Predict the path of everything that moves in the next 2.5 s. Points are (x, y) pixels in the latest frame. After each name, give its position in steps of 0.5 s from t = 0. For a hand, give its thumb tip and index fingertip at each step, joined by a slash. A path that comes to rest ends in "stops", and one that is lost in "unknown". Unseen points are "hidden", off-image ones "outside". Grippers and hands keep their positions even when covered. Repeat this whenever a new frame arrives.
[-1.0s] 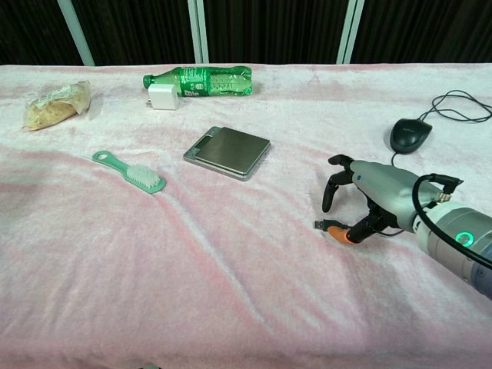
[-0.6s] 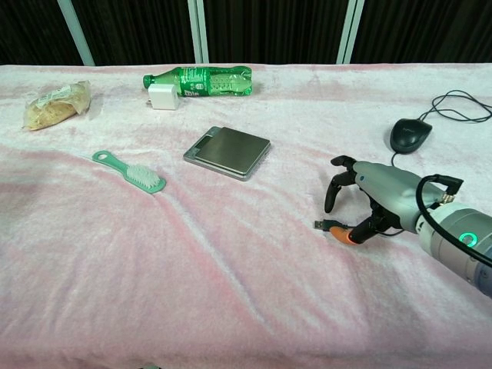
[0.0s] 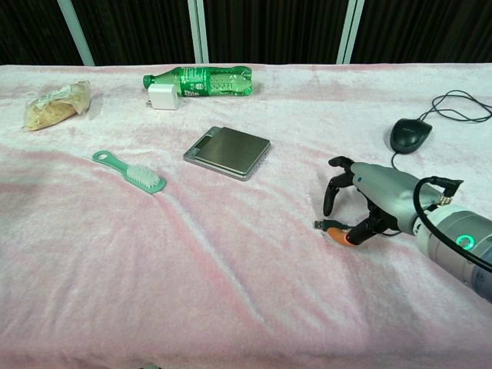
black USB plug on cable: (330, 225) (331, 226) (333, 224) (324, 190) (309, 106) (315, 52)
robot hand: (329, 230)/(326, 214) (327, 234)/(326, 220) (328, 230)/(328, 218) (321, 197)/(319, 184) (305, 115)/(303, 98) (314, 67)/(311, 40)

